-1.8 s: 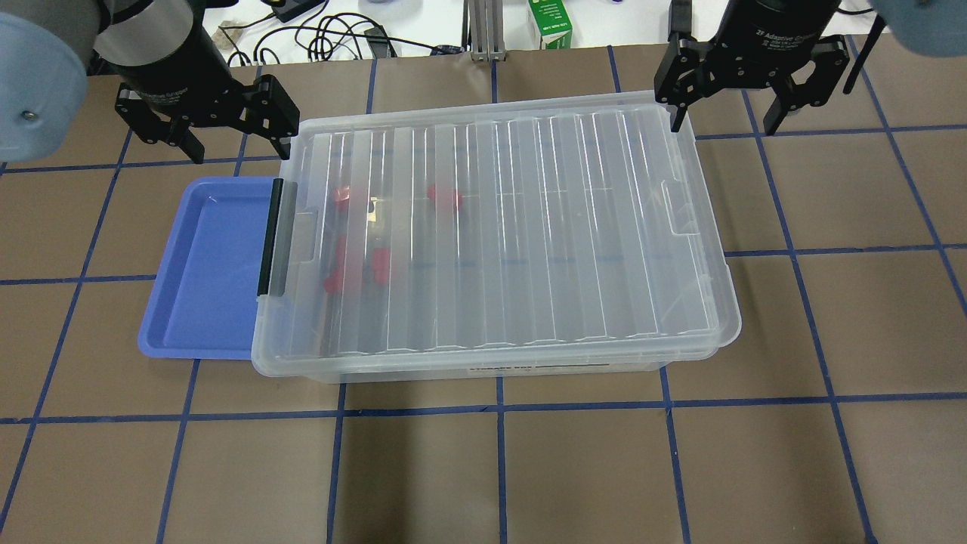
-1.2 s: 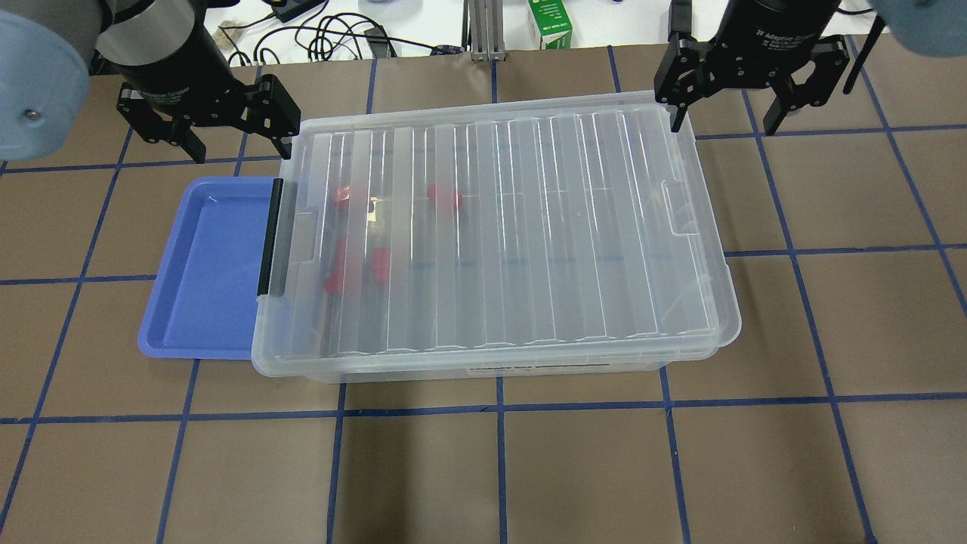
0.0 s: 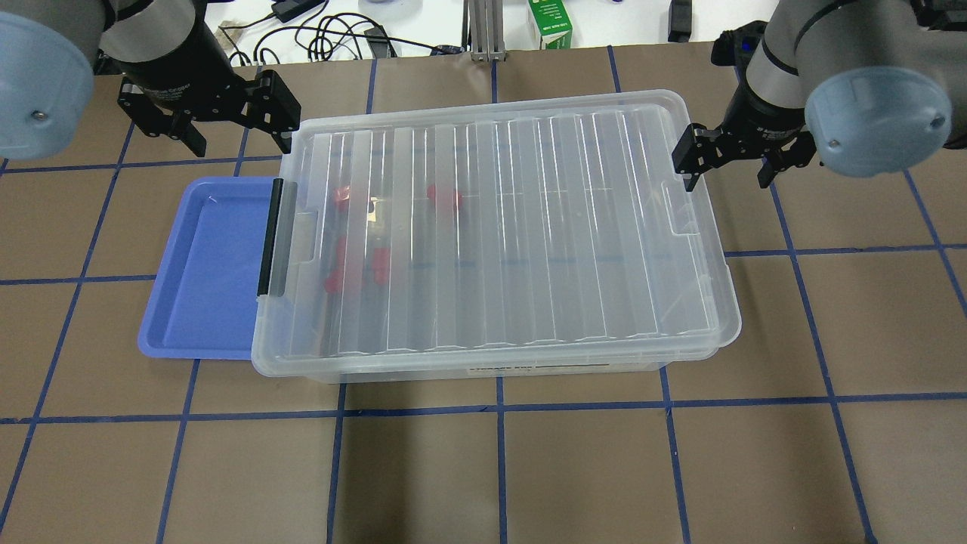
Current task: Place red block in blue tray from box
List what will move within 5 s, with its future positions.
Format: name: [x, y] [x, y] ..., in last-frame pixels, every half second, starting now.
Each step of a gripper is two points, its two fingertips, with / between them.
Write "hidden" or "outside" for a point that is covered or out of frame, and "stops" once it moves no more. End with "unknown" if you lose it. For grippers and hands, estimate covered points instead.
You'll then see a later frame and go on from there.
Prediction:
clear plastic box lid: [494, 228] [507, 228] [520, 227] [533, 227] [559, 224] [584, 222] [608, 221] [632, 219] [646, 219] [656, 219] [656, 219]
robot's left gripper: [207, 151]/[285, 147] [208, 151]/[286, 147] [209, 151]/[287, 147] [209, 151]/[287, 147] [209, 151]/[287, 147] [211, 153]/[289, 149] [265, 160]/[336, 153] [313, 204]/[379, 199] [325, 220]/[387, 217] [328, 222]/[388, 221] [343, 229]/[400, 226]
robot's right gripper: [689, 183]/[758, 180] [687, 194]/[751, 192] [692, 189]/[756, 186] [727, 187]/[791, 186] [760, 185]/[825, 185] [783, 183]/[849, 185] [811, 183]/[879, 187] [831, 181]/[900, 184] [842, 178]/[912, 181] [857, 177]/[928, 181] [873, 133]/[951, 137]

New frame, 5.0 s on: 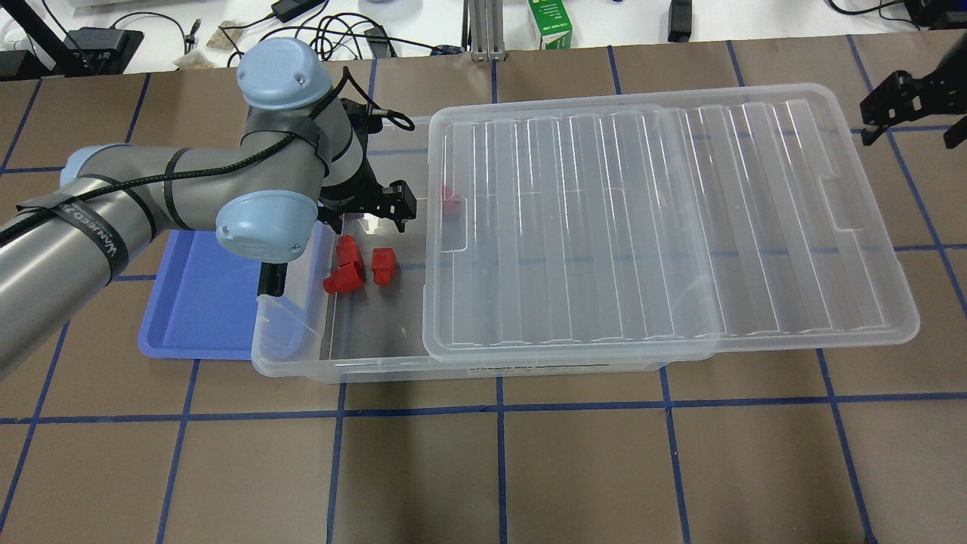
robot's left gripper: [343, 228]/[400, 226] [349, 238]/[404, 237] [349, 246]/[402, 246] [353, 253]/[404, 250] [358, 258]/[408, 254] [366, 256]/[412, 252] [365, 254]/[412, 250] [367, 252]/[415, 248] [370, 253]/[418, 248] stops
robot's right gripper: [871, 136]/[948, 140] [937, 73]/outside [862, 80]/[963, 85] [702, 80]/[794, 85] [670, 87]/[757, 93] stops

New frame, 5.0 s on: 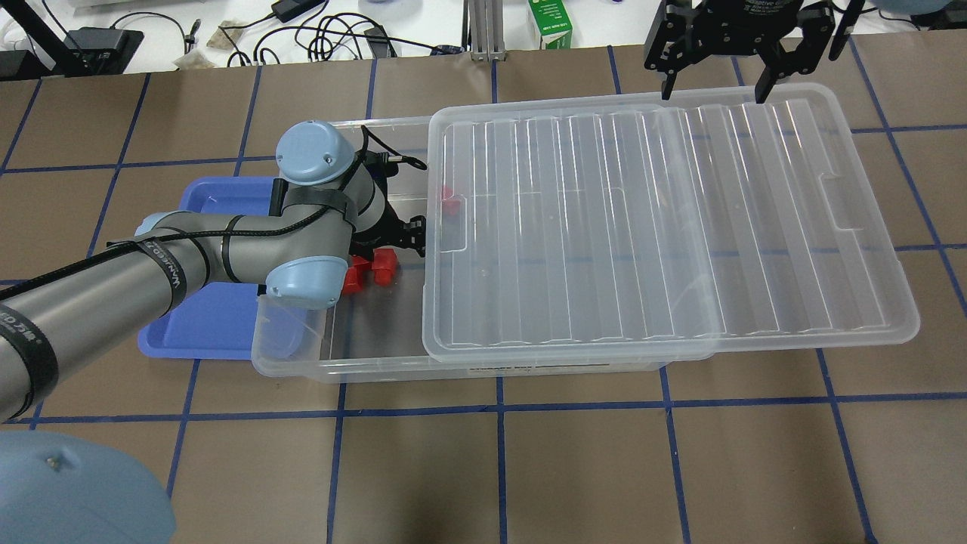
red block: [384, 266] [387, 266] [386, 266] [384, 263] [382, 258] [380, 253] [346, 229] [256, 199] [197, 222] [210, 256] [237, 270]
robot's left gripper: [373, 257]/[421, 251] [377, 257]/[424, 250] [373, 259]/[420, 254] [372, 263]/[419, 258] [378, 263]/[415, 259] [384, 256]/[403, 255] [348, 224]/[370, 222] [249, 193]/[273, 188] [177, 220]/[198, 215] [202, 261]/[221, 257] [181, 249]/[227, 240]
robot's right gripper: [669, 93]/[755, 97] [668, 93]/[754, 97] [669, 92]/[754, 97] [668, 93]/[754, 97] [668, 92]/[754, 96] [668, 92]/[754, 96] [668, 92]/[754, 96] [671, 91]/[757, 95] [772, 77]/[859, 74] [946, 91]/outside [946, 155]/outside

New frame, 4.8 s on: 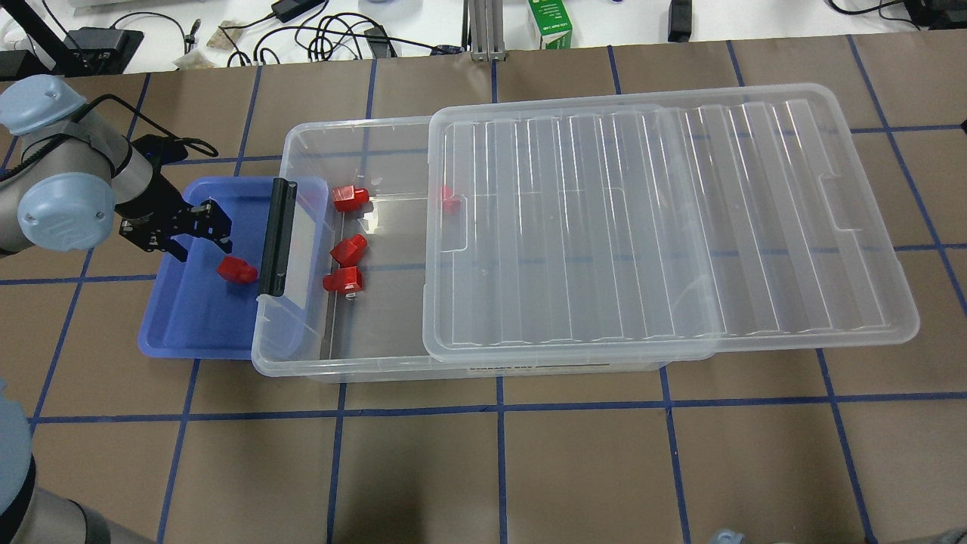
clear plastic box lid: [656, 219] [656, 219] [655, 219] [643, 220] [604, 221] [570, 223] [534, 227] [509, 228] [497, 228] stops
robot's left gripper: [190, 259]/[229, 251] [158, 215]/[215, 205] [157, 174]/[225, 166] [200, 173]/[273, 169] [221, 171]/[298, 170] [202, 171]/[280, 169] stops
robot's right gripper: outside [903, 194]/outside [888, 198]/[953, 194] [851, 196]/[913, 193] [818, 192]/[880, 191] [781, 189]/[843, 188] [746, 187]/[808, 188] [718, 185]/[781, 186] [710, 185]/[772, 186] [718, 176]/[780, 176] [758, 129]/[831, 129]

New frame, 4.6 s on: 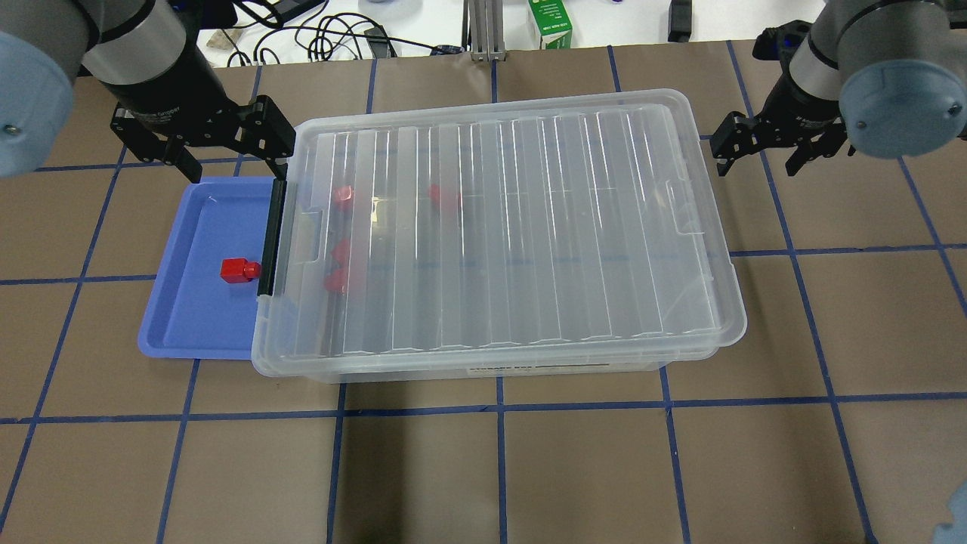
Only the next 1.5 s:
robot's right gripper: [722, 170]/[785, 171] [764, 124]/[838, 124] [758, 120]/[841, 123] [670, 135]/[752, 141]

